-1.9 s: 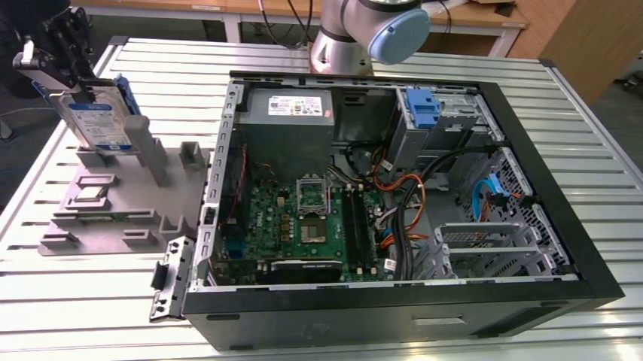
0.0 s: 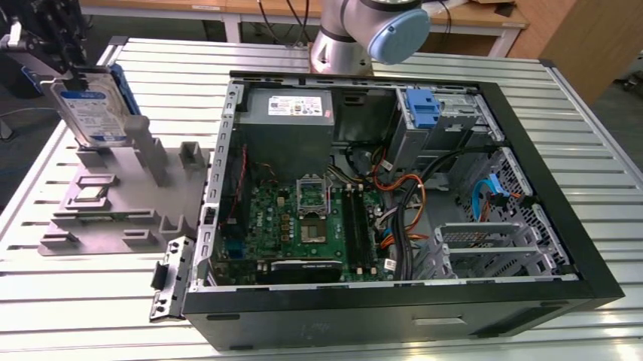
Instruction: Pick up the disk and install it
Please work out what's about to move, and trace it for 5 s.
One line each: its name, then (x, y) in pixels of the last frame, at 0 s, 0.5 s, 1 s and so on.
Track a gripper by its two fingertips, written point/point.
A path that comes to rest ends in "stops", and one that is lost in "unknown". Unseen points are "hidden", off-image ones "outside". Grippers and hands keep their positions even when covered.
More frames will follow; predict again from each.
hard drive in blue caddy: (93, 109) (92, 107) (91, 105) (90, 103) (88, 99) (86, 94) (84, 92) (83, 91) stops
gripper: (85, 77)/(79, 89) (82, 72)/(76, 84) (82, 72)/(75, 84) (82, 71)/(75, 83) (80, 67)/(72, 79) (76, 60)/(68, 72) (75, 60)/(68, 71) (75, 59)/(67, 70) stops

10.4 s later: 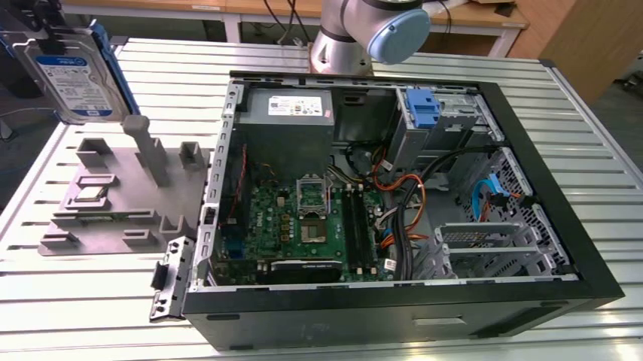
hard drive in blue caddy: (74, 76) (74, 75) (72, 72) (71, 69) (68, 65) (67, 63) (66, 62) (65, 60) (63, 56) (61, 52) (58, 47)
gripper: (65, 42)/(57, 54) (64, 40)/(55, 51) (62, 38)/(54, 50) (61, 35)/(52, 46) (58, 30)/(49, 41) (56, 27)/(47, 38) (56, 27)/(47, 38) (55, 25)/(46, 36) (52, 20)/(42, 31) (49, 14)/(39, 26) (45, 9)/(36, 20)

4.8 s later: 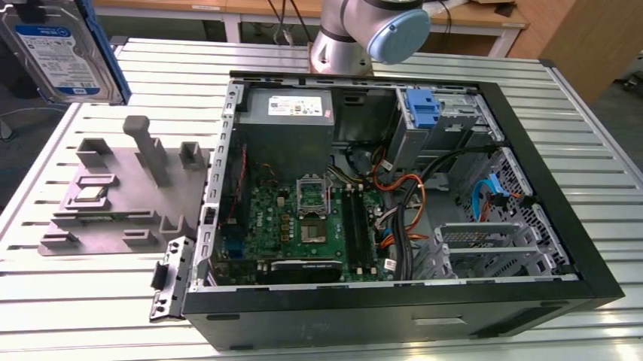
hard drive in blue caddy: (59, 49) (57, 45) (54, 40) (51, 35) (49, 30) (46, 25) (44, 22) (43, 19) (41, 17) stops
gripper: (47, 11)/(37, 22) (43, 5)/(33, 16) outside/(29, 9) outside/(24, 1) outside outside outside outside outside outside outside

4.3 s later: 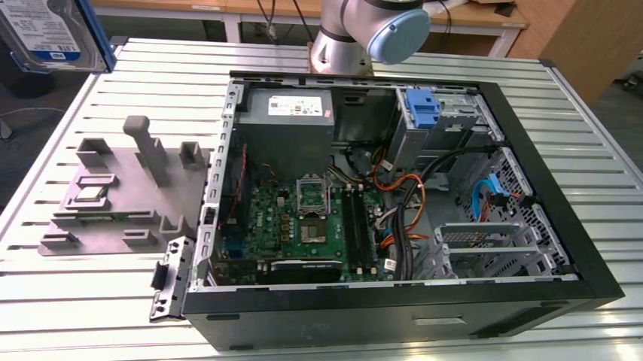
hard drive in blue caddy: (40, 15) (39, 13) (38, 11) (37, 9) (35, 7) (34, 5) (33, 3) stops

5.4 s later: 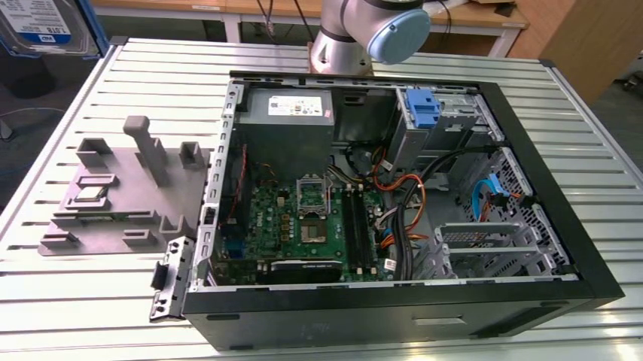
hard drive in blue caddy: (31, 1) (31, 0) (31, 0) (34, 0) (36, 0) (39, 0) (44, 0) (49, 0) (53, 0) (58, 0) (62, 0)

